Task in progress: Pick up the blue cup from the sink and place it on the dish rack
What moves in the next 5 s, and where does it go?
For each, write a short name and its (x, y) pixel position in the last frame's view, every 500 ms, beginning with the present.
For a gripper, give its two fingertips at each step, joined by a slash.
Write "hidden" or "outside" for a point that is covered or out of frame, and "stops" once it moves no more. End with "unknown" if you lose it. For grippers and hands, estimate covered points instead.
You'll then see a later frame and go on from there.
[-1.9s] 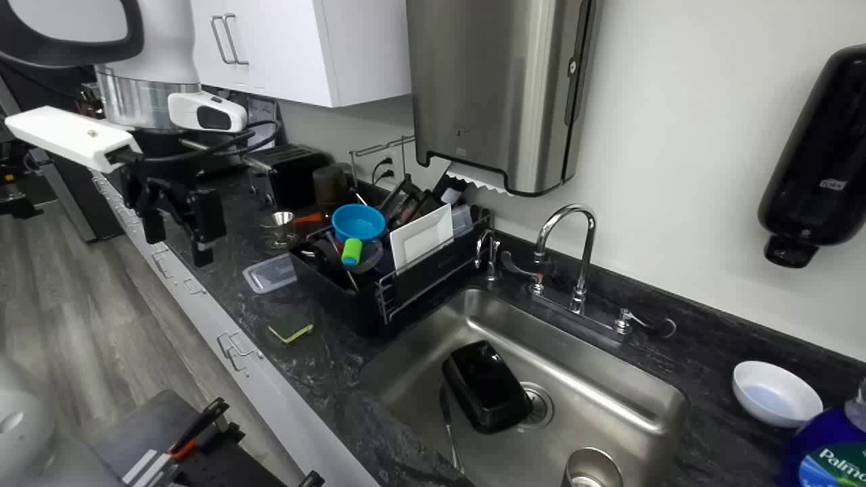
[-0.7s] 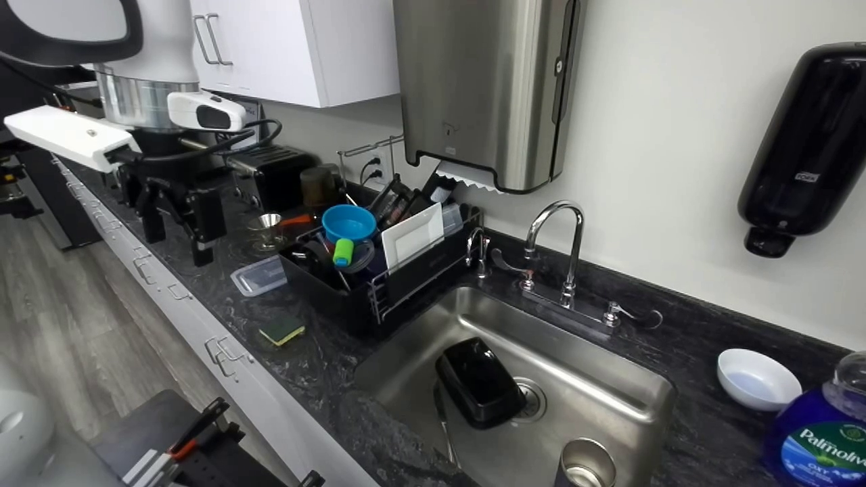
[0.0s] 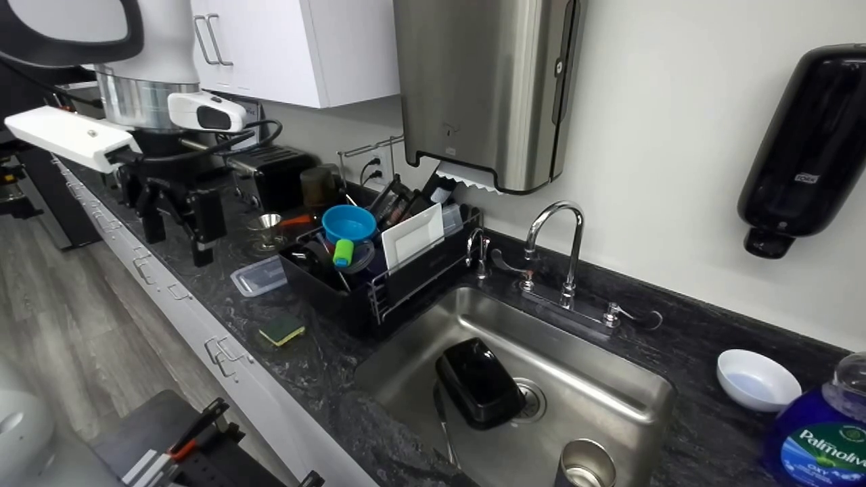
gripper: (208, 261)/(163, 242) (270, 292)/(228, 268) (356, 318)/(314, 291) (439, 343)/(399, 316) (496, 367)/(456, 339) (503, 369)/(463, 340) (503, 369)/(463, 340) (502, 374)/(462, 345) (526, 409)/(484, 377) (561, 406)/(517, 376) (585, 416)/(539, 385)

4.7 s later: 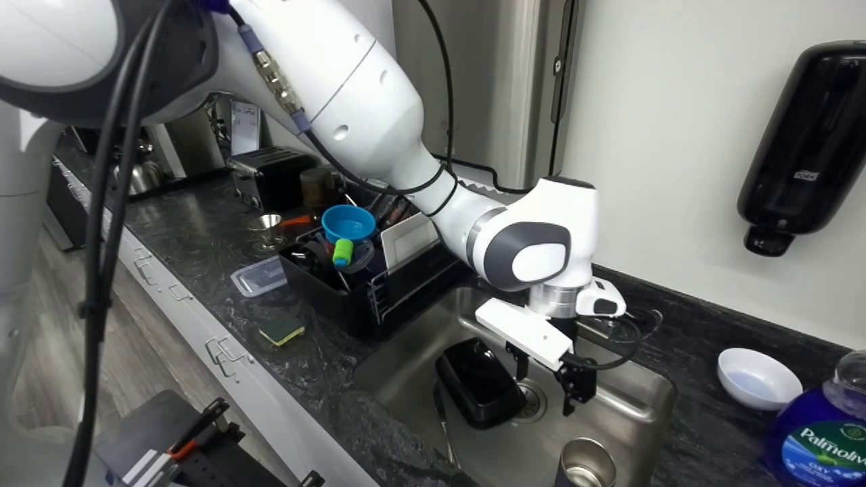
gripper: (568, 409)/(524, 379) (594, 419)/(547, 387) (618, 447)/(568, 410) (634, 482)/(582, 438) outside/(576, 449) outside/(571, 452) outside/(571, 451) outside/(557, 469) outside/(555, 461) outside/(561, 466) (606, 486)/(558, 450)

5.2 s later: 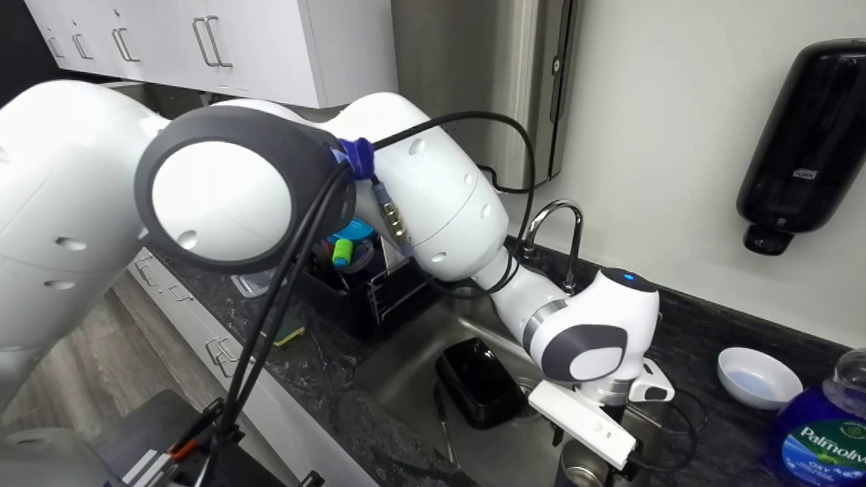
dark blue metal cup: (585, 471) (585, 471) (585, 471) (585, 471) (585, 471) (581, 473) (576, 475) (571, 474) (563, 470) (552, 466) (536, 458)
gripper: (609, 480)/(560, 445) (627, 474)/(576, 439) outside/(584, 453) outside/(583, 459) outside/(583, 461) outside/(595, 477) outside/(600, 485) (603, 486)/(599, 484) (594, 479)/(590, 477) (582, 477)/(578, 474) (558, 468)/(555, 465)

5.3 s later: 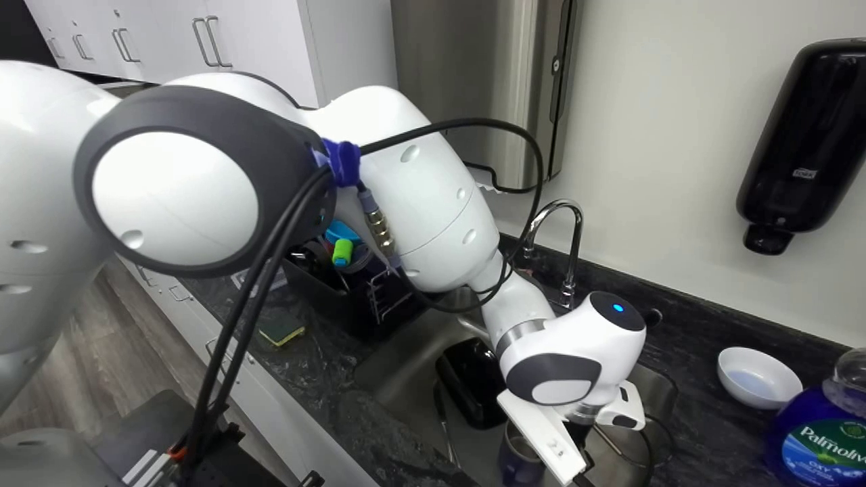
dark blue metal cup: (524, 453) (515, 435) (507, 416) (495, 398) (481, 386) (463, 365) (432, 340) (385, 329) (339, 331) (328, 336) (321, 342)
gripper: (548, 463)/(545, 460) (536, 442)/(534, 439) (527, 431)/(525, 427) (515, 411)/(515, 407) (501, 401)/(501, 397) (480, 383)/(480, 379) (450, 360)/(450, 356) (404, 348)/(404, 344) (354, 345)/(355, 342) (329, 348)/(330, 344) (330, 355)/(330, 352)

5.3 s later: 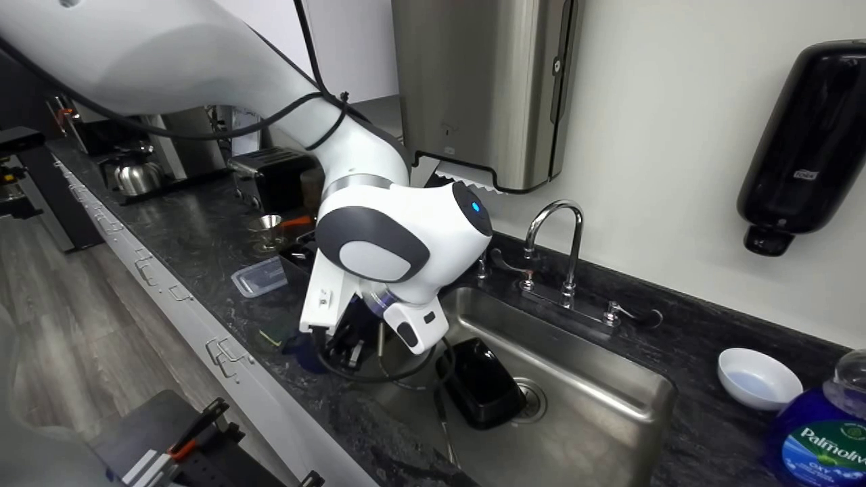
dark blue metal cup: (318, 345) (318, 346) (312, 331) (297, 291) (281, 252) (287, 216) (290, 193) (293, 193) (303, 191) (312, 189) (320, 188)
gripper: (332, 357)/(332, 354) (333, 358)/(333, 355) (333, 358)/(333, 355) (311, 314)/(312, 311) (287, 264)/(288, 261) (285, 225)/(287, 223) (294, 209)/(296, 207) (311, 215)/(313, 213) (316, 201)/(319, 200) (326, 199)/(329, 198) (331, 188)/(333, 187)

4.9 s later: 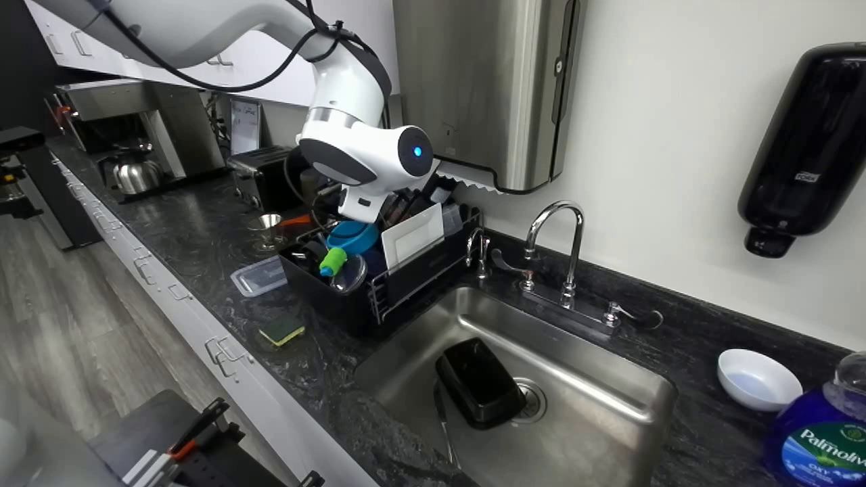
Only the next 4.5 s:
dark blue metal cup: (319, 188) (320, 187) (320, 187) (319, 185) (317, 183) (310, 188) (306, 189) stops

